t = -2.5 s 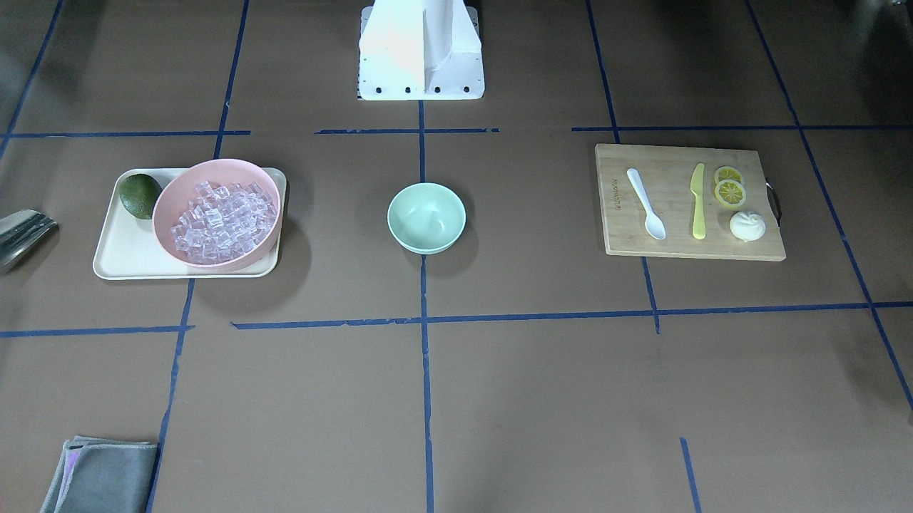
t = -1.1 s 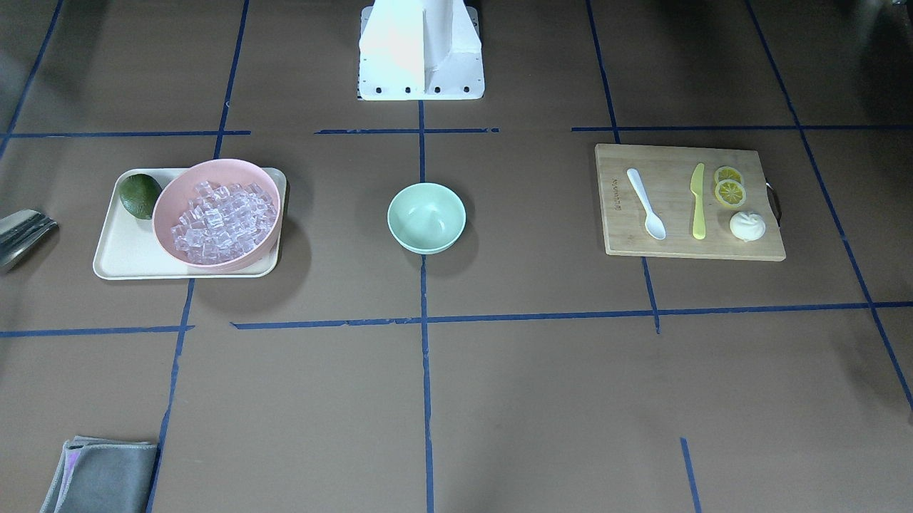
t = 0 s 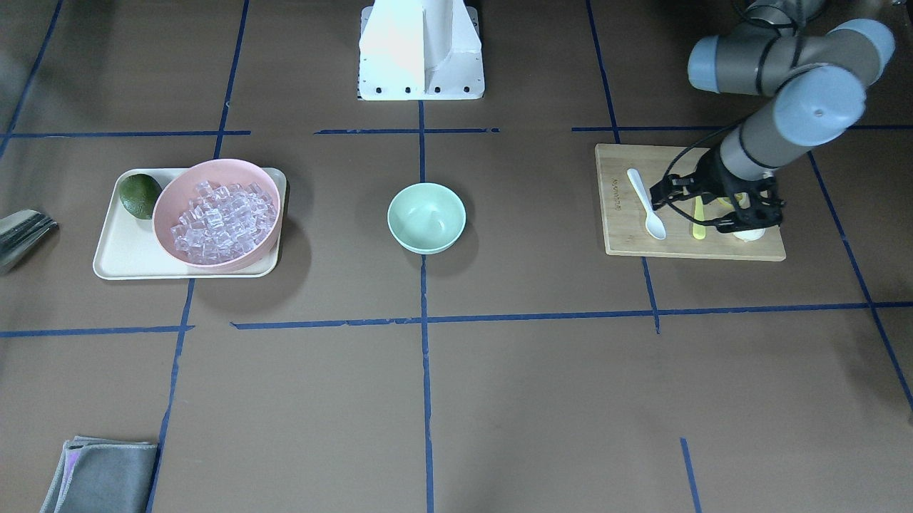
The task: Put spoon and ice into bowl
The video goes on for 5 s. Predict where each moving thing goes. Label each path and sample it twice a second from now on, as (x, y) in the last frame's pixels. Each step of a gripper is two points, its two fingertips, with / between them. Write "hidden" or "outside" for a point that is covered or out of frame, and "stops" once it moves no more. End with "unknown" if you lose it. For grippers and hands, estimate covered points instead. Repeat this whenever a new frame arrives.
white plastic spoon: (648, 207) (648, 207) (647, 206) (647, 204) (636, 206) (604, 207) (523, 203) (487, 205) (460, 208) (433, 212) (428, 210)
robot's left gripper: (704, 200)/(658, 205) (676, 199)/(633, 206) (669, 204)/(631, 210) (659, 207)/(631, 211) (645, 209)/(638, 210) (617, 213)/(610, 213) (529, 211)/(521, 210) (453, 199)/(445, 197) (439, 199)/(431, 197) (449, 198)/(412, 190) (459, 212)/(411, 204)

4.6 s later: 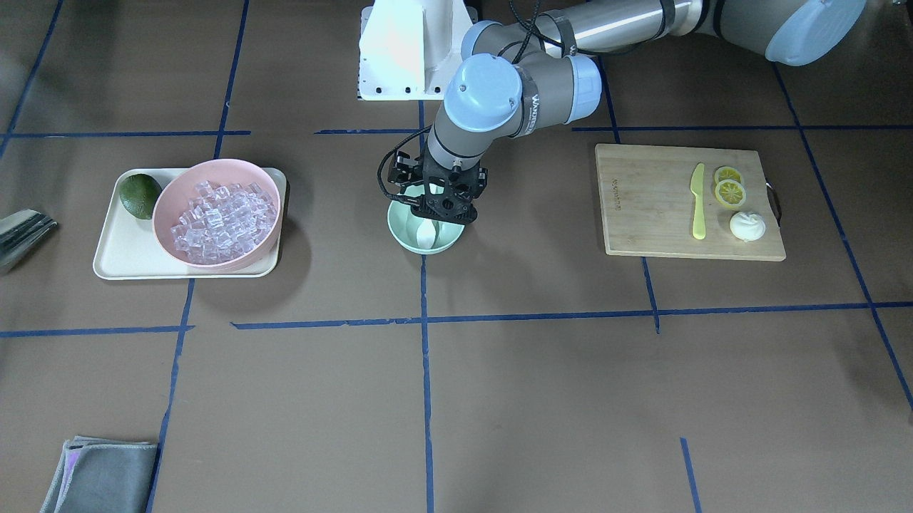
clear ice cube: (214, 217) (214, 217) (214, 217) (214, 217) (214, 217) (214, 217) (214, 217) (214, 217) (229, 214) (253, 211) (342, 209)
robot's left gripper: (450, 198)/(406, 189) (470, 220)/(421, 213) (533, 250)/(485, 244) (543, 254)/(497, 248) (550, 254)/(503, 249) (553, 254)/(506, 249) (552, 254)/(506, 249) (551, 253)/(505, 248) (550, 253)/(503, 248) (549, 249)/(501, 242) (555, 241)/(507, 233)
robot's right gripper: outside (24, 217)/outside (179, 207)/(118, 209) (234, 202)/(175, 210) (248, 201)/(195, 208) (249, 202)/(202, 209) (247, 205)/(203, 211) (235, 212)/(208, 215) (229, 216)/(216, 218) (289, 210)/(276, 211) (375, 205)/(363, 205)

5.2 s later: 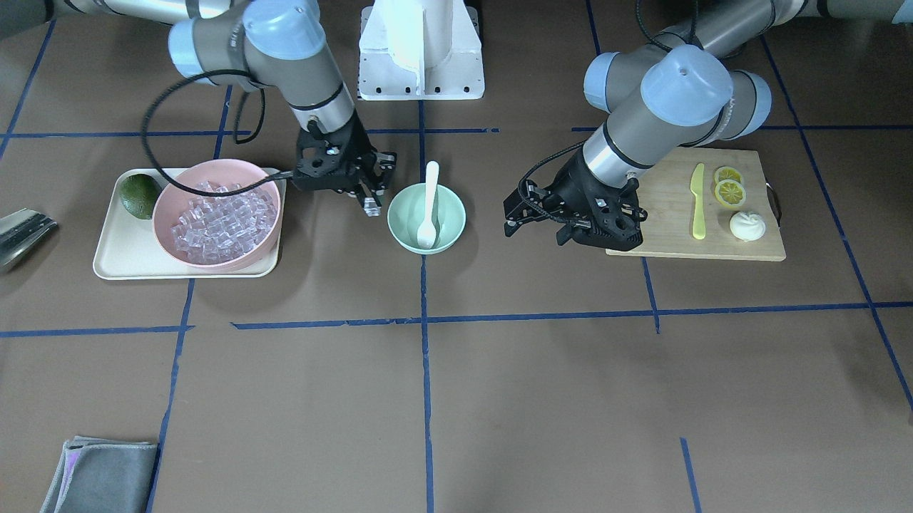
clear ice cube: (372, 208) (399, 213) (426, 218) (439, 221) stops
robot's left gripper: (557, 240)/(509, 232) (564, 240)/(517, 231) (565, 240)/(519, 231) (618, 239)/(576, 229) (744, 258)/(705, 243) (863, 274)/(821, 254) outside outside outside outside outside
robot's right gripper: (398, 206)/(386, 207) (424, 204)/(412, 205) (433, 209)/(405, 211) (389, 224)/(339, 225) (143, 233)/(93, 238) outside outside outside outside outside outside

